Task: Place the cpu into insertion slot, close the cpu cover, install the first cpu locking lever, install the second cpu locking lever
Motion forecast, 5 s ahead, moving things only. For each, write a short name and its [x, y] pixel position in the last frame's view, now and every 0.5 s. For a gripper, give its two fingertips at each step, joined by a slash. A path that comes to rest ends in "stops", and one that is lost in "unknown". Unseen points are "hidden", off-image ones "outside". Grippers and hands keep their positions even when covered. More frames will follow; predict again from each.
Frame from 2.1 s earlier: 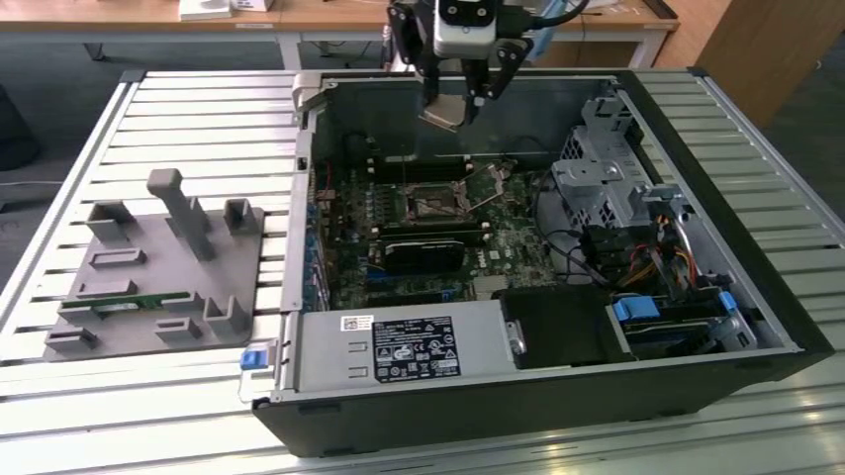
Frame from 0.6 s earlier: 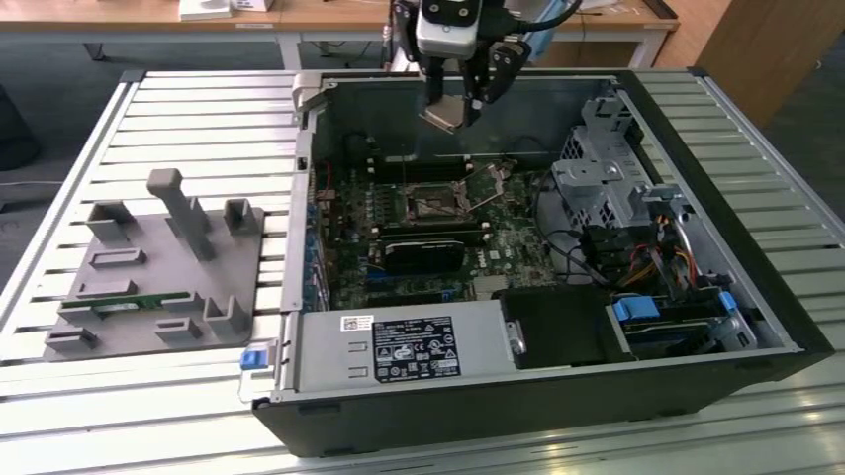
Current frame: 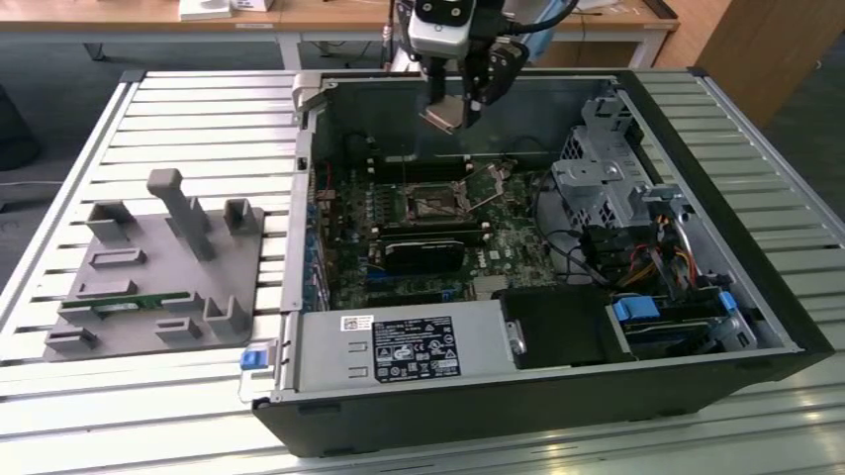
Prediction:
gripper: [467, 131]/[437, 112] [467, 132]/[439, 112] [467, 134]/[441, 113] [467, 135]/[443, 113] [466, 136]/[444, 114] [466, 138]/[446, 114] [465, 139]/[448, 115] [464, 141]/[450, 117] [463, 144]/[451, 119] [460, 148]/[450, 122] [457, 152]/[449, 127]

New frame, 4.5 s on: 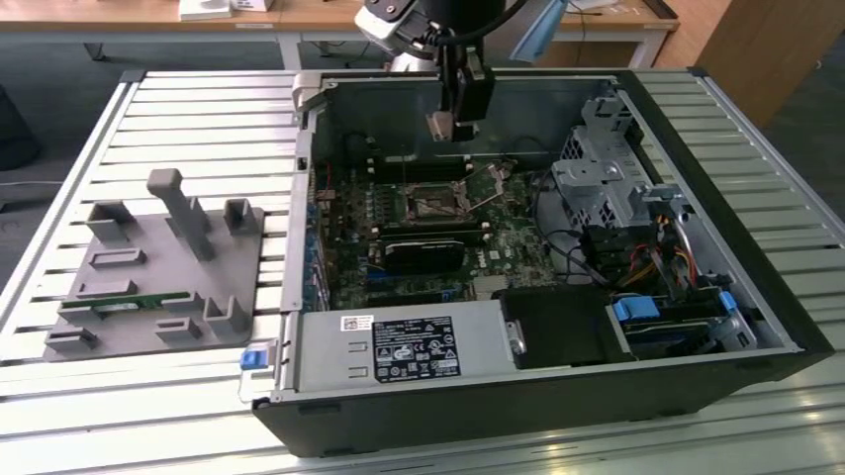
square silver cpu: [448, 124] [447, 130] [446, 135] [446, 141] [445, 147] [445, 151] [445, 155] [445, 159] stops
gripper: [460, 148]/[450, 122] [457, 152]/[449, 127] [456, 158]/[448, 133] [456, 164]/[448, 139] [455, 170]/[448, 145] [456, 175]/[448, 150] [455, 179]/[448, 154] [455, 183]/[448, 158] stops

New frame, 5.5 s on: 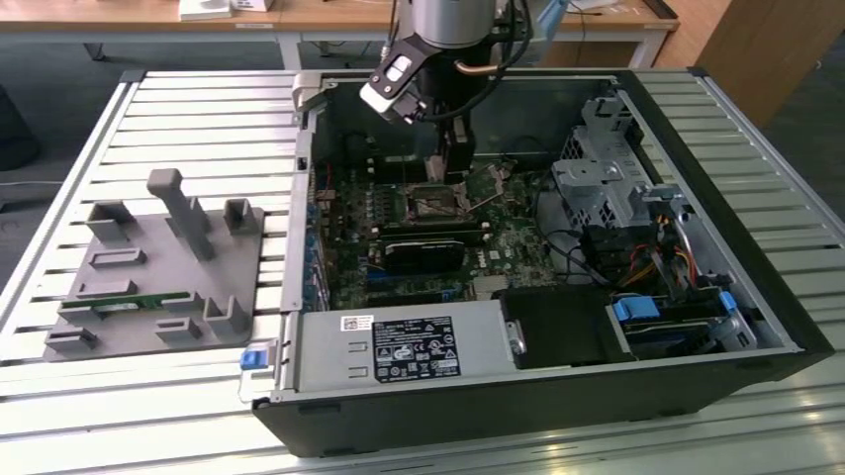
square silver cpu: [444, 168] [444, 170] [443, 172] [442, 175] [441, 178] [440, 180] [438, 182] [437, 185] stops
gripper: [451, 189]/[445, 165] [450, 192]/[445, 169] [450, 195]/[444, 171] [449, 197]/[443, 173] [447, 199]/[442, 176] [446, 202]/[441, 178] [443, 204]/[439, 181] [442, 206]/[438, 183] stops

